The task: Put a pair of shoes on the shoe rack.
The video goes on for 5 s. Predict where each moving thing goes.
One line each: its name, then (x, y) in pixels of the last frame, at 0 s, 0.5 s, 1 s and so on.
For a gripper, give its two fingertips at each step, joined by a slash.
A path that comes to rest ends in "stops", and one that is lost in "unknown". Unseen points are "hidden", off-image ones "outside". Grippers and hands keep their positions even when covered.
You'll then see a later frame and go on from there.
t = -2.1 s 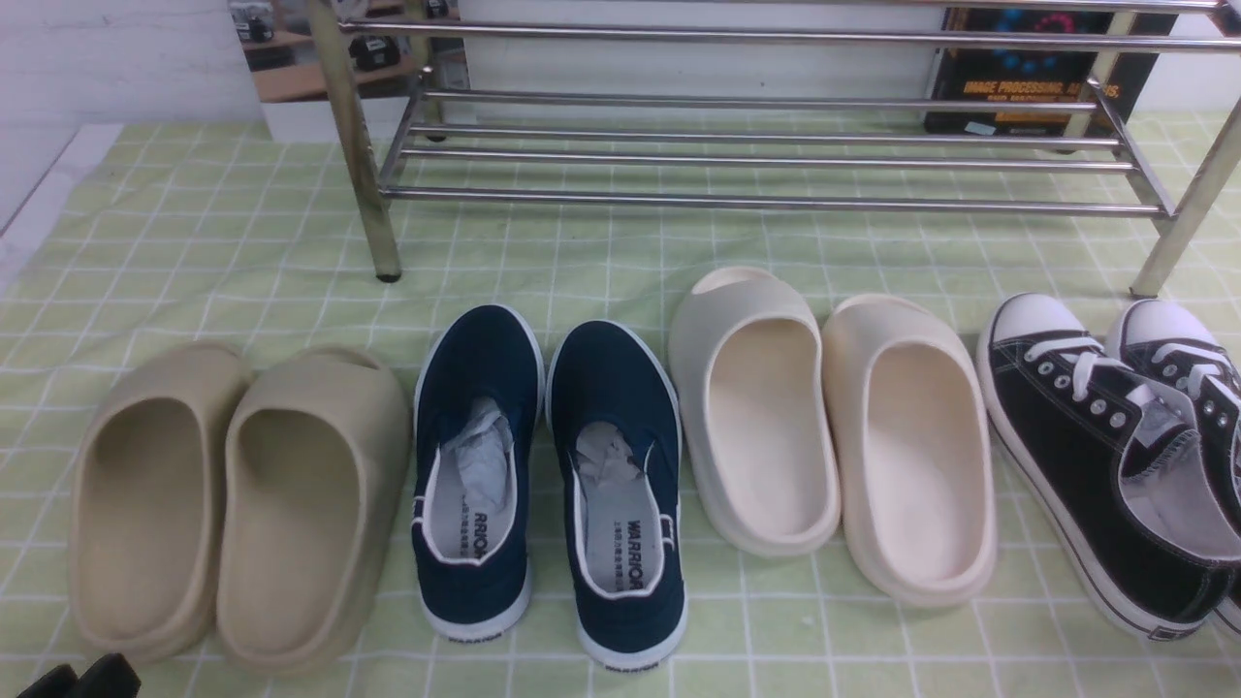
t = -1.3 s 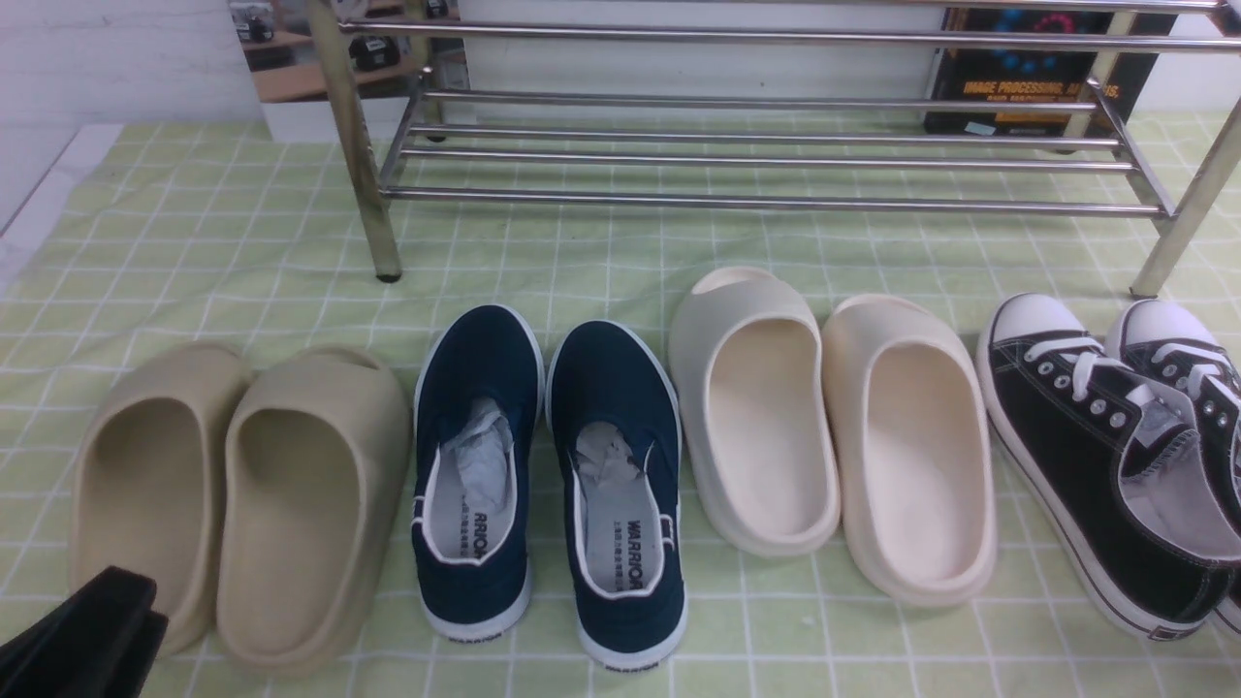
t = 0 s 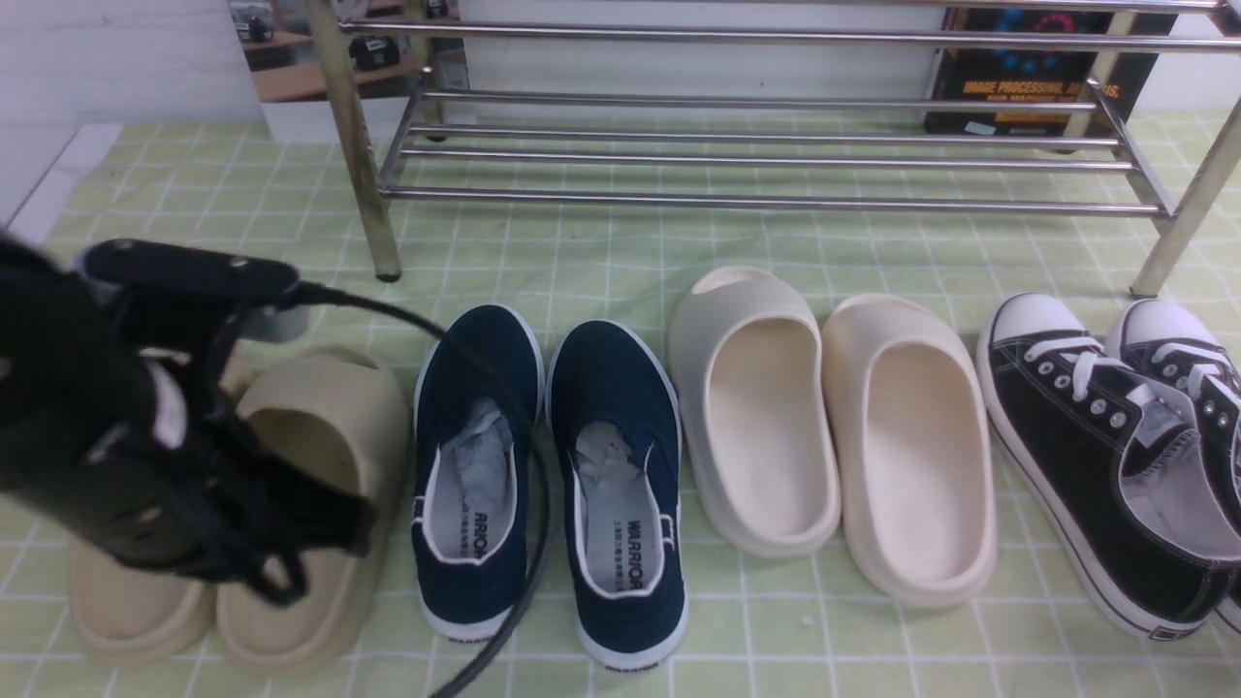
navy slip-on shoe: (477, 471) (477, 471) (478, 470) (483, 429) (492, 330) (501, 230) (507, 164) (507, 160) (504, 163) (504, 159) (505, 140)
robot's left gripper: (261, 543)/(261, 543) (385, 532)/(420, 527) (419, 513)/(474, 503) (428, 474)/(433, 473) (394, 284)/(399, 283) (470, 203)/(474, 202) (473, 187)/(477, 185) (470, 179)/(489, 173) (408, 106)/(446, 99) (517, 260)/(517, 260) (506, 204)/(506, 204)

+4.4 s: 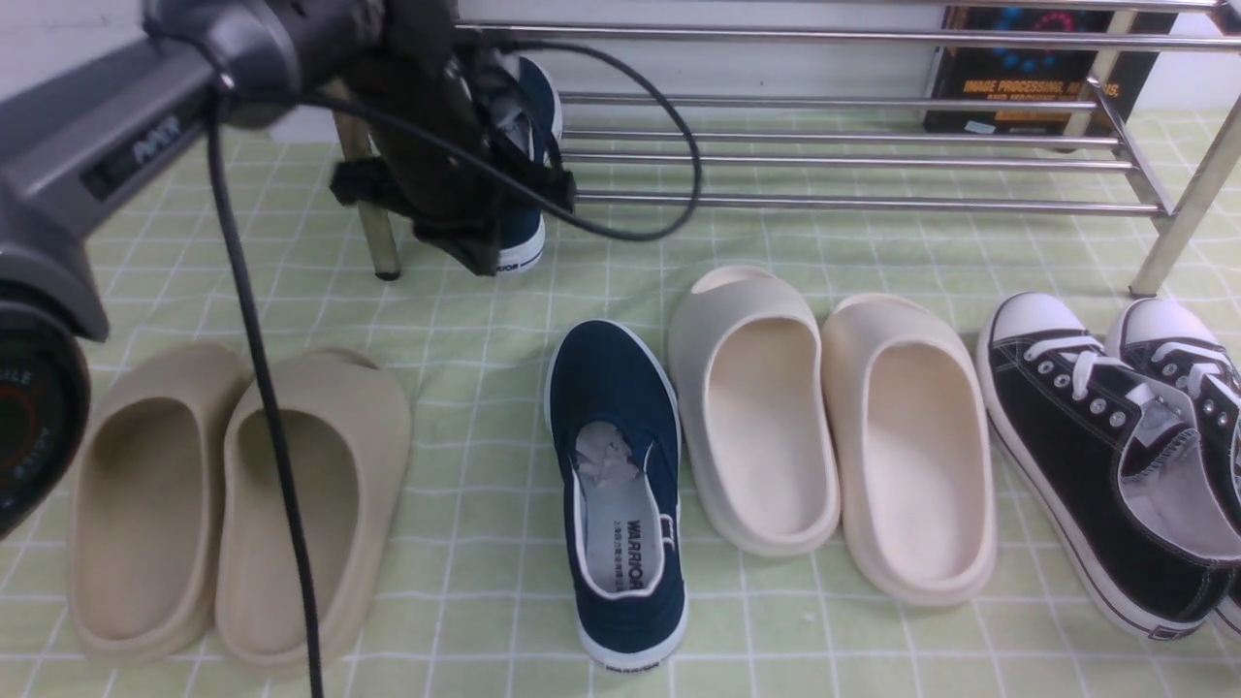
navy slip-on shoe: (504, 163) (505, 143) (505, 129) stops
navy slip-on shoe: (619, 493) (619, 493) (619, 493) (619, 493) (619, 493) (619, 493) (618, 484) (618, 425) (624, 301) (631, 178) (634, 153)
cream slide slipper: (754, 411) (754, 411) (754, 411) (754, 411) (754, 411) (754, 411) (756, 410) (760, 404) (752, 396) (744, 387) (743, 386)
robot's left gripper: (505, 257)/(505, 257) (498, 212)/(498, 212) (510, 184)/(512, 184) (422, 91)/(488, 87) (503, 237)/(582, 242) (541, 549)/(617, 558) (589, 584)/(631, 590) (602, 437)/(606, 438) (597, 287)/(600, 287) (599, 195)/(602, 195) (601, 152)/(603, 152)

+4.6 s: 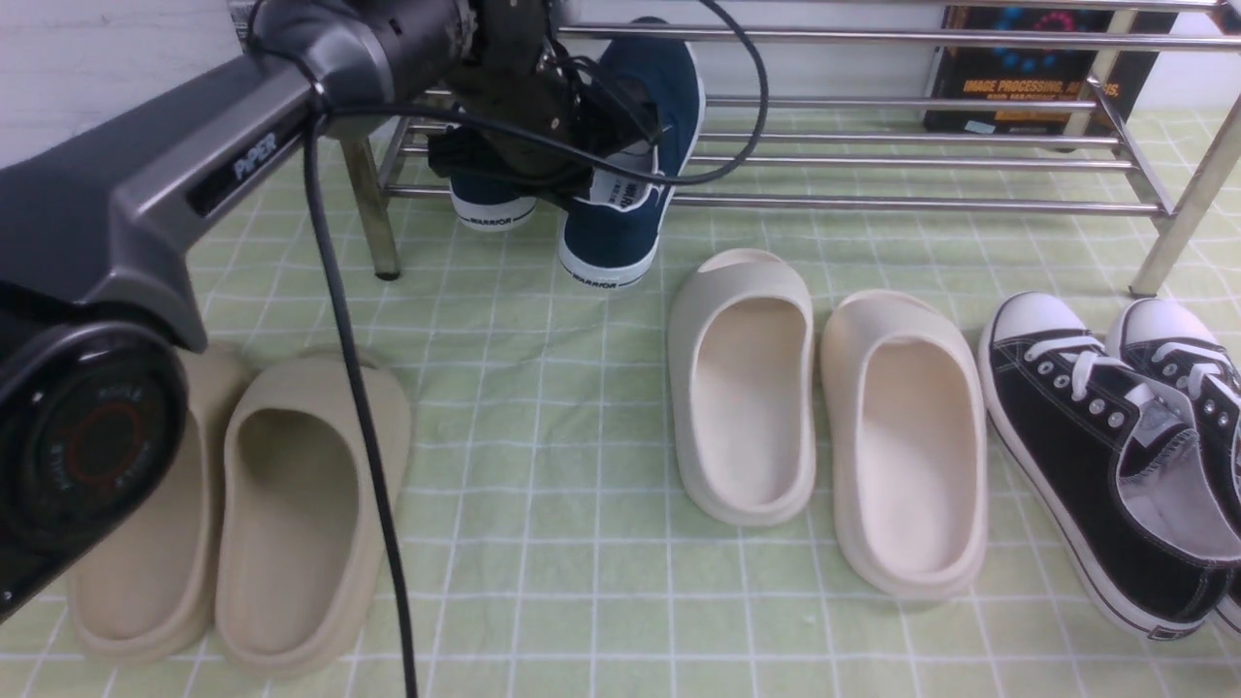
navy slip-on shoe: (632, 153) (634, 152) (637, 152) (638, 151) (638, 148) (626, 130) stops
robot's left gripper: (599, 187)/(601, 187) (601, 148)/(603, 147) (599, 132)/(619, 126) (577, 85)/(603, 82) (658, 281)/(658, 281) (663, 203)/(663, 203) (623, 178)/(623, 178) outside (50, 226)/(50, 226) outside outside

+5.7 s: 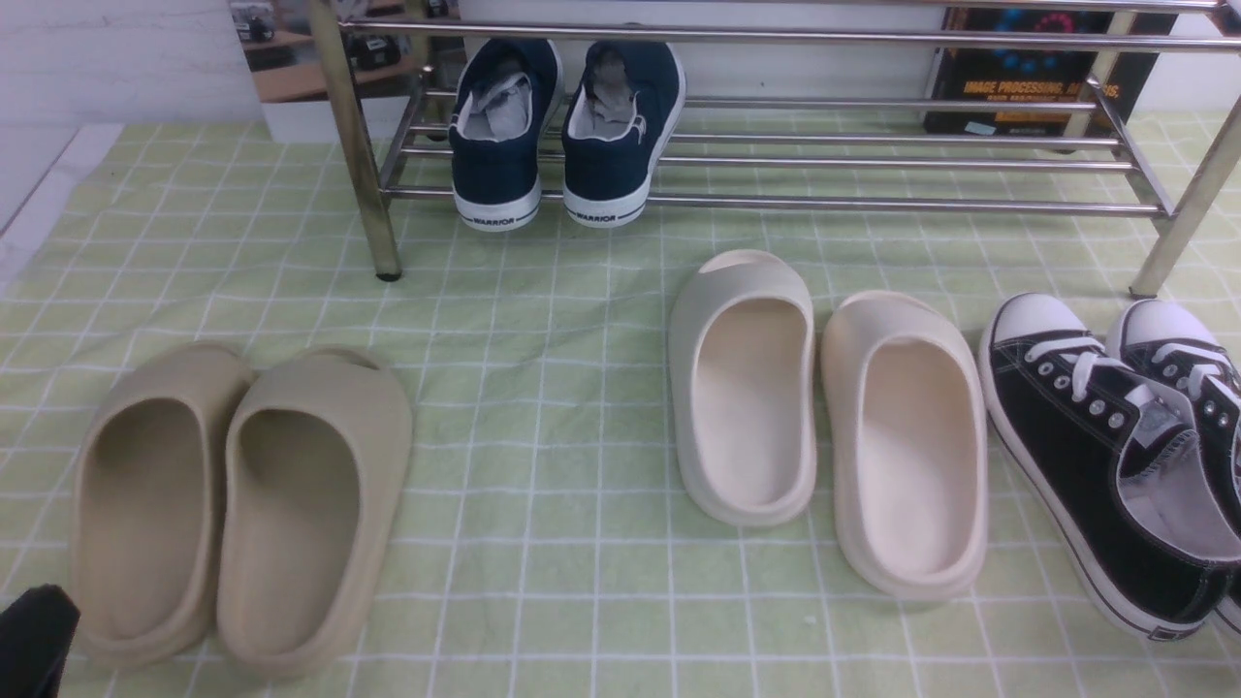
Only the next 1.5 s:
robot's left gripper: (39, 598)/(39, 598) (85, 692)/(85, 692) stops

